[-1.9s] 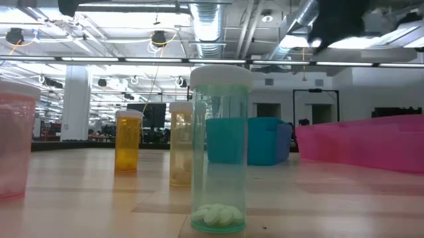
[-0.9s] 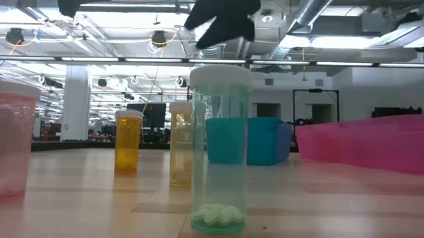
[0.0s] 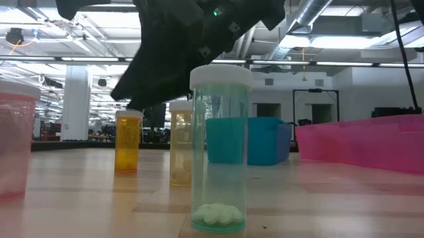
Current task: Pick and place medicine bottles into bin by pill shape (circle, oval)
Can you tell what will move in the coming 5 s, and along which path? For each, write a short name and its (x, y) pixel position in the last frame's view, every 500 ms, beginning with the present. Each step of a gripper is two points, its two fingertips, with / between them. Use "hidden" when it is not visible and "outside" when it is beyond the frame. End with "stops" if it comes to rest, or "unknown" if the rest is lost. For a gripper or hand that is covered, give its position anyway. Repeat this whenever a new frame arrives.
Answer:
amber pill bottle: (128, 141) (128, 141) (128, 141) (128, 141) (142, 126) (202, 79) (247, 111) hidden hidden hidden hidden
robot's right gripper: (112, 97)/(129, 107) (120, 109)/(134, 117) (102, 121)/(121, 128) (116, 120)/(129, 124) (125, 112)/(132, 115) (202, 66)/(206, 67) (237, 112)/(241, 112) (235, 134)/(240, 132) (233, 136)/(243, 133) (241, 91)/(251, 94) (223, 11)/(232, 29)

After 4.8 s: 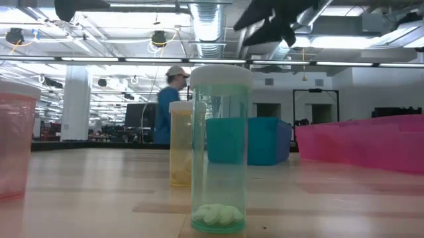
pale yellow pill bottle: (184, 143) (184, 143) (184, 143) (184, 143) (184, 143) (184, 143) (184, 143) (184, 143) (187, 136) (192, 123) (246, 68)
robot's right gripper: (234, 31)/(243, 44) outside/(198, 11) outside/(178, 23) (161, 27)/(181, 51) (163, 45)/(183, 75) (166, 101)/(185, 115) (168, 103)/(186, 116) (170, 108)/(188, 120) (174, 114)/(184, 121) (180, 99)/(187, 106) (241, 54)/(245, 54)

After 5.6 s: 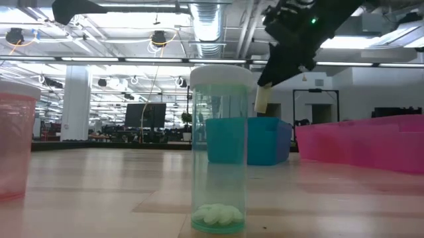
robot's left gripper: (108, 12)/outside (108, 13)/outside (108, 14)/outside (108, 14)/outside (108, 14)/outside (108, 13)/outside (108, 12)/outside (108, 12)/outside (105, 19)/outside stops
robot's right gripper: (258, 85)/(263, 86) (253, 118)/(258, 117) (253, 131)/(258, 129) (253, 133)/(259, 131) (249, 118)/(259, 118) (233, 15)/(240, 31) outside outside outside/(210, 22) (205, 24)/(212, 80) (205, 94)/(212, 124)

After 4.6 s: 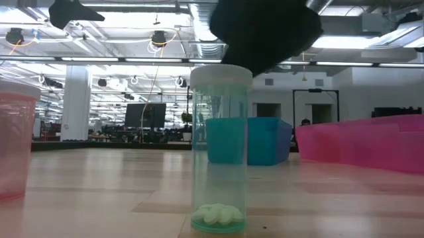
green pill bottle: (220, 149) (220, 149) (220, 147) (222, 78) (238, 58) (260, 101) hidden hidden hidden hidden hidden
robot's right gripper: (212, 38)/(216, 86) (203, 89)/(212, 122) (203, 101)/(210, 120) (201, 70)/(207, 87) (240, 20)/(242, 26) (261, 85)/(265, 87) (258, 124)/(261, 122) (248, 134)/(252, 133) (248, 135)/(252, 133) (245, 121)/(252, 120) (209, 2)/(214, 19)

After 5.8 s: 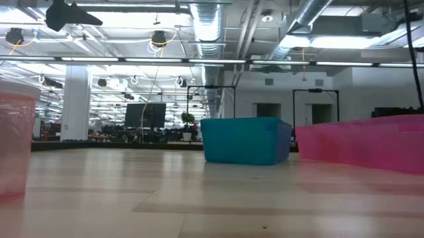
pink pill bottle: (4, 141) (4, 141) (4, 141) (3, 140) (88, 30) (165, 48) (235, 104) hidden hidden hidden hidden
robot's right gripper: outside outside outside/(20, 109) outside/(11, 107) outside/(46, 12) (230, 8)/(231, 15) (245, 89)/(247, 93) (238, 117)/(241, 118) (236, 128)/(239, 128) (235, 131)/(238, 132) (234, 131)/(239, 133)

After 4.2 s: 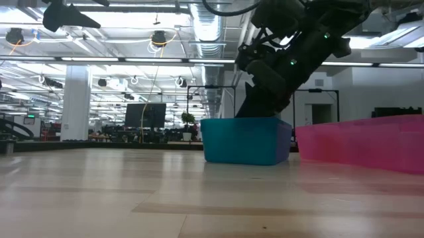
robot's left gripper: (100, 27)/(109, 8) (100, 27)/(109, 8) (100, 27)/(109, 8) (101, 26)/(110, 7) (99, 30)/(108, 11) outside (107, 38)/(98, 10) (112, 53)/(99, 23) (113, 58)/(102, 30) stops
robot's right gripper: (234, 132)/(237, 133) (236, 134)/(241, 135) (228, 121)/(234, 123) (242, 54)/(245, 61) outside outside/(350, 12) (343, 39)/(336, 53) (349, 36)/(336, 51) (348, 43)/(336, 58) stops

